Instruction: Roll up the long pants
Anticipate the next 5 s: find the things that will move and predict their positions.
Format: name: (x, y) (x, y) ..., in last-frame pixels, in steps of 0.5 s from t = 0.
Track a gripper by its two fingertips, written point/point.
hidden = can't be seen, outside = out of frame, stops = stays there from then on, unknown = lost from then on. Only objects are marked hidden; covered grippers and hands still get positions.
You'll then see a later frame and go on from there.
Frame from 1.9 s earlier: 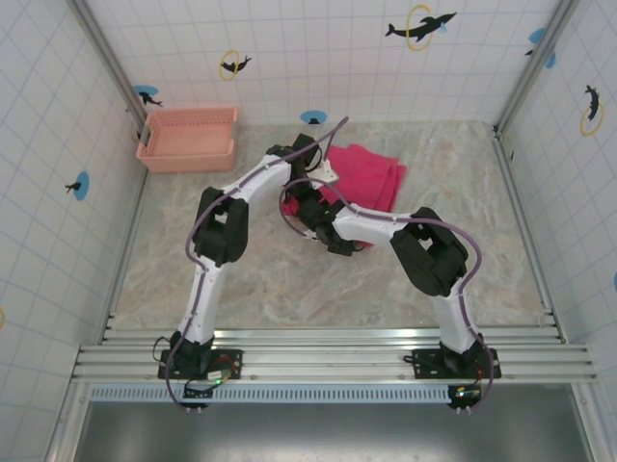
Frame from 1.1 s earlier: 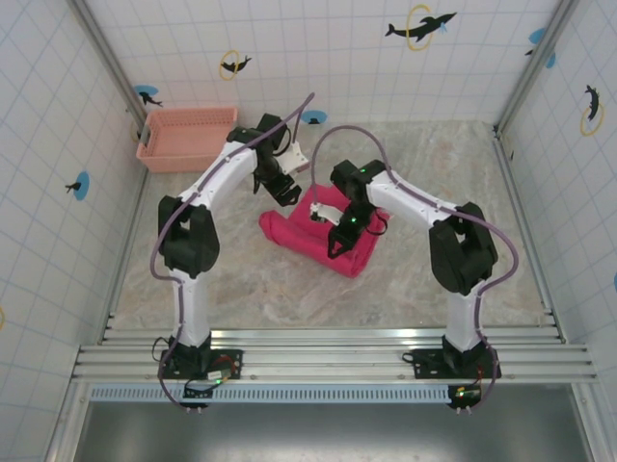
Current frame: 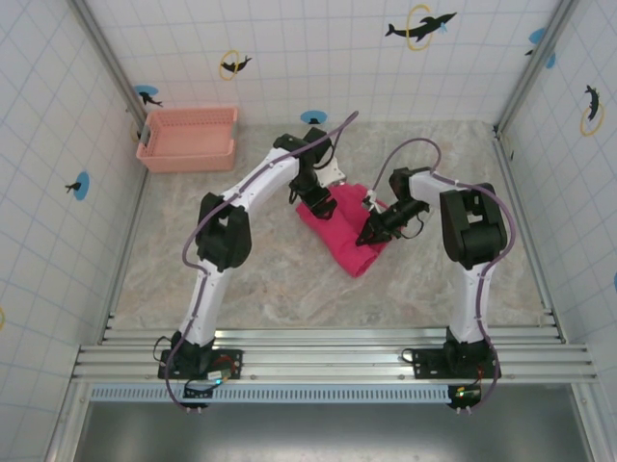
magenta long pants: (349, 226) (352, 224) (350, 223) (350, 223) (348, 224) (339, 229) (354, 223) (364, 215) stops
robot's left gripper: (310, 198)/(328, 218) (314, 205)/(335, 221) (314, 206)/(335, 221) (313, 207)/(334, 222) (289, 189)/(313, 204) (288, 183)/(312, 200) (306, 197)/(332, 208) (334, 217)/(357, 212) (361, 201)/(378, 194) (354, 218)/(377, 218) (352, 219)/(378, 221)
robot's right gripper: (358, 244)/(360, 245) (378, 227)/(391, 222) (347, 263)/(358, 246) (351, 258)/(357, 247) (343, 249)/(346, 245) (340, 239)/(343, 240) (362, 243)/(364, 246) (366, 236)/(368, 239) stops

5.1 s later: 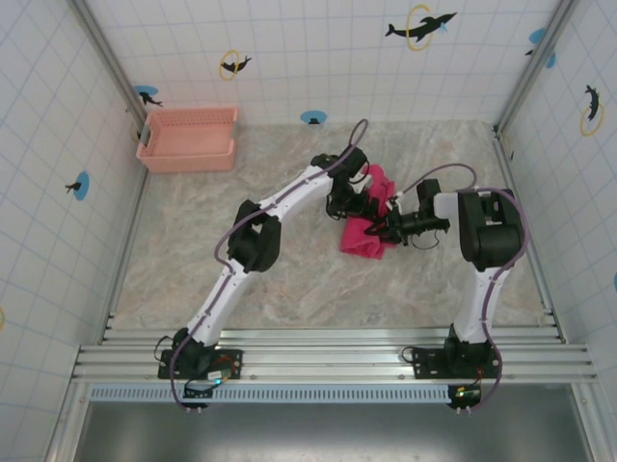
magenta long pants: (368, 214) (364, 215) (329, 209) (294, 204) (279, 194) (263, 184) (248, 174) (220, 122) (193, 69) (187, 107) (181, 144)
robot's left gripper: (348, 219)/(375, 223) (338, 221)/(366, 226) (347, 223)/(354, 224) (278, 211)/(286, 214) (251, 188)/(259, 188) (231, 123)/(238, 117) (253, 176)/(258, 171) (274, 129)/(278, 122) (203, 74)/(205, 66) (197, 134)/(200, 127) (190, 150)/(192, 143)
robot's right gripper: (366, 233)/(367, 236) (363, 234)/(366, 237) (359, 233)/(362, 235) (370, 220)/(380, 224) (351, 228)/(360, 230) (351, 231)/(359, 233) (347, 217)/(355, 220) (340, 223)/(347, 225) (326, 224)/(334, 225) (315, 220)/(323, 222) (309, 219)/(317, 220)

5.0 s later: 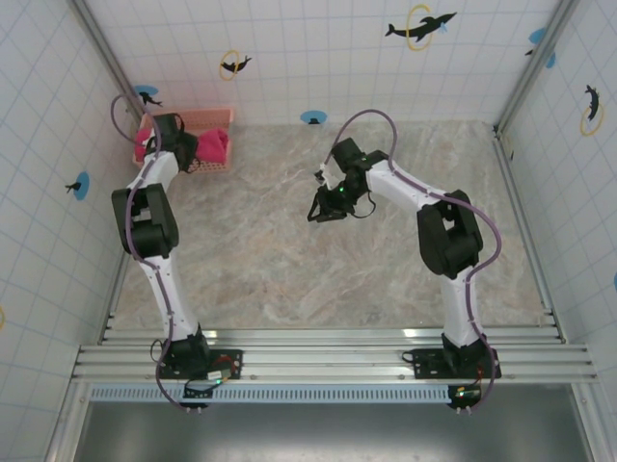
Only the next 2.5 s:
robot's left gripper: (189, 151)/(192, 143) (177, 148)/(179, 120) (173, 162)/(180, 132) (187, 202)/(215, 190) (218, 207)/(249, 217) (216, 209)/(247, 220)
robot's right gripper: (309, 219)/(317, 220) (306, 222)/(314, 223) (304, 215)/(311, 216) (348, 189)/(373, 190) (396, 210)/(428, 205) (411, 211)/(444, 204)

